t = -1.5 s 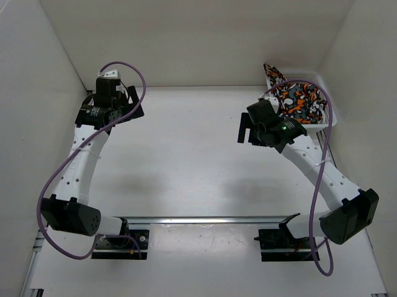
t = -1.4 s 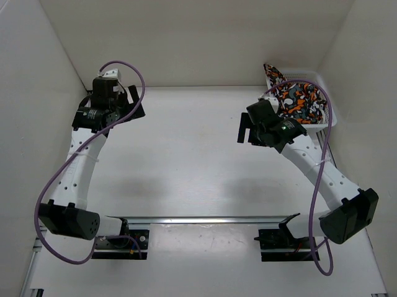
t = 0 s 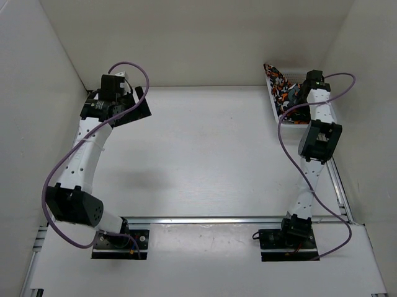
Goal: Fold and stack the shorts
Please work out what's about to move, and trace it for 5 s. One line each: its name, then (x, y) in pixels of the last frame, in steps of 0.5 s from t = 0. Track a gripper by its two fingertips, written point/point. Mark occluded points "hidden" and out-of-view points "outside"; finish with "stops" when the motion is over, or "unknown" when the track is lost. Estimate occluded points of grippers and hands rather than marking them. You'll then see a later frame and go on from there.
orange camouflage shorts: (298, 101) (298, 101) (298, 101) (298, 101) (298, 101) (296, 96) (252, 64) (189, 126) (176, 143) stops
robot's left gripper: (130, 120)/(149, 113) (131, 119)/(151, 112) (128, 120)/(148, 112) (132, 125)/(151, 118) (138, 127)/(157, 121) (137, 123)/(156, 117) (128, 128)/(147, 120) (110, 128)/(129, 116) (126, 153)/(144, 142) (140, 163)/(155, 154) (152, 157)/(152, 157)
robot's right gripper: (290, 111)/(298, 118) (302, 83)/(302, 83) (289, 69)/(304, 81) (283, 89)/(296, 99) (290, 98)/(290, 98) (301, 77)/(301, 77) (265, 32)/(265, 32) (212, 115)/(223, 115) (223, 143)/(232, 143) (196, 177)/(213, 172) (204, 177)/(204, 177)

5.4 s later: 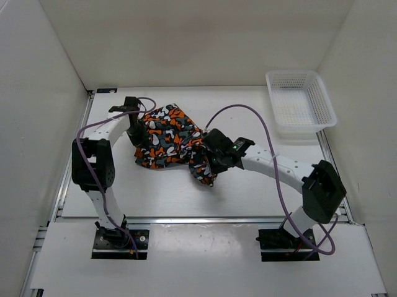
orange camouflage shorts: (176, 142) (177, 141) (178, 141) (178, 141) (178, 140) (178, 140) (178, 140) (178, 140) (187, 120) (194, 118) (195, 137)
robot's left gripper: (149, 148)/(149, 148) (141, 158)/(157, 150) (150, 159)/(152, 158) (149, 156)/(152, 155) (148, 155)/(153, 152) (150, 152)/(150, 152) (148, 153)/(153, 151) (153, 154)/(153, 154) (148, 111)/(148, 111) (124, 86)/(124, 86) (130, 167)/(138, 159)
robot's right gripper: (212, 171)/(212, 171) (218, 166)/(218, 166) (219, 167)/(219, 167) (219, 166)/(219, 166) (219, 166)/(219, 166) (219, 166)/(219, 166) (219, 166)/(219, 166) (219, 166)/(219, 166) (239, 130)/(239, 130) (248, 103)/(248, 103) (242, 176)/(255, 175)

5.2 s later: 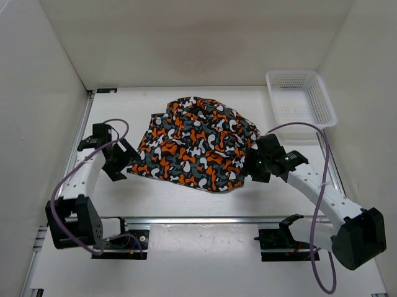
orange camouflage shorts: (197, 145) (197, 145) (197, 145) (196, 142) (197, 121) (187, 112) (172, 151) (177, 170) (182, 148) (184, 141) (190, 153)
robot's left gripper: (127, 176)/(141, 162) (130, 179)/(142, 165) (138, 170)/(138, 170) (138, 169)/(138, 169) (130, 122)/(130, 122) (86, 65)/(86, 65) (52, 89)/(52, 89) (117, 81)/(117, 81) (127, 77)/(127, 77) (128, 104)/(128, 104) (146, 174)/(146, 174)
robot's right gripper: (240, 174)/(251, 178) (233, 177)/(241, 187) (233, 180)/(239, 189) (237, 178)/(237, 178) (249, 125)/(249, 125) (274, 90)/(274, 90) (294, 126)/(294, 126) (243, 118)/(243, 118) (232, 103)/(232, 103) (241, 111)/(241, 111) (252, 144)/(252, 144)

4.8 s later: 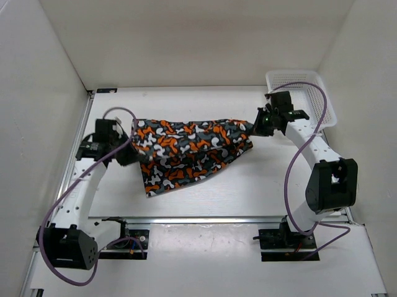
orange camouflage shorts: (189, 152) (192, 156) (191, 156) (188, 155) (184, 152) (180, 150) (179, 149) stops
robot's left gripper: (142, 157)/(142, 157) (143, 184)/(155, 175) (147, 197)/(162, 185) (151, 190)/(151, 190) (141, 176)/(141, 176) (135, 172)/(135, 172) stops
robot's right gripper: (251, 133)/(251, 133) (249, 143)/(260, 147) (248, 145)/(261, 150) (247, 147)/(261, 152) (232, 159)/(246, 162) (233, 161)/(238, 163) (235, 156)/(235, 156) (234, 144)/(234, 144) (229, 113)/(229, 113) (234, 144)/(234, 144) (243, 135)/(243, 135)

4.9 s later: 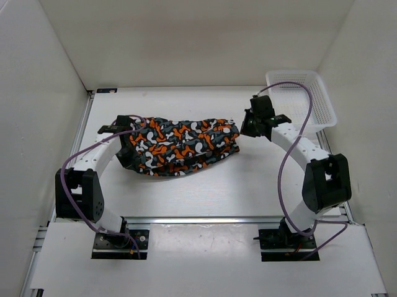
orange camouflage shorts: (179, 146) (177, 148) (176, 149) (180, 149) (189, 154) (189, 155) (189, 154) (196, 152) (206, 149) (207, 153) (201, 158)
robot's left gripper: (136, 169)/(136, 169) (129, 176)/(143, 168) (132, 142)/(139, 137) (141, 156)/(149, 152) (144, 158)/(155, 153) (144, 157)/(155, 152) (144, 157)/(155, 153) (144, 157)/(155, 153) (153, 147)/(154, 147) (164, 155)/(164, 155) (166, 170)/(166, 170)
robot's right gripper: (242, 132)/(242, 132) (243, 146)/(243, 146) (221, 117)/(226, 118) (231, 148)/(234, 149) (243, 143)/(262, 148) (247, 171)/(260, 185) (244, 168)/(249, 177) (253, 171)/(254, 172) (267, 153)/(268, 154) (258, 141)/(260, 141) (227, 128)/(228, 128)

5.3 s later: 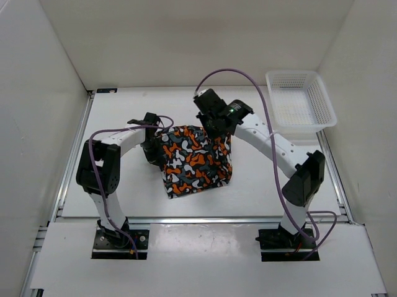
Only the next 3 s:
orange camouflage shorts: (195, 161) (190, 162) (189, 163) (187, 163) stops
robot's left gripper: (163, 166)/(163, 166) (162, 165)/(162, 165) (153, 163)/(153, 163) (156, 165)/(156, 165) (151, 162)/(151, 162) (165, 142)/(165, 142) (166, 150)/(166, 150)
robot's right gripper: (212, 133)/(213, 133) (191, 142)/(192, 141) (188, 145)/(189, 144) (180, 148)/(181, 147) (167, 158)/(182, 147) (204, 148)/(204, 147) (195, 149)/(195, 149)

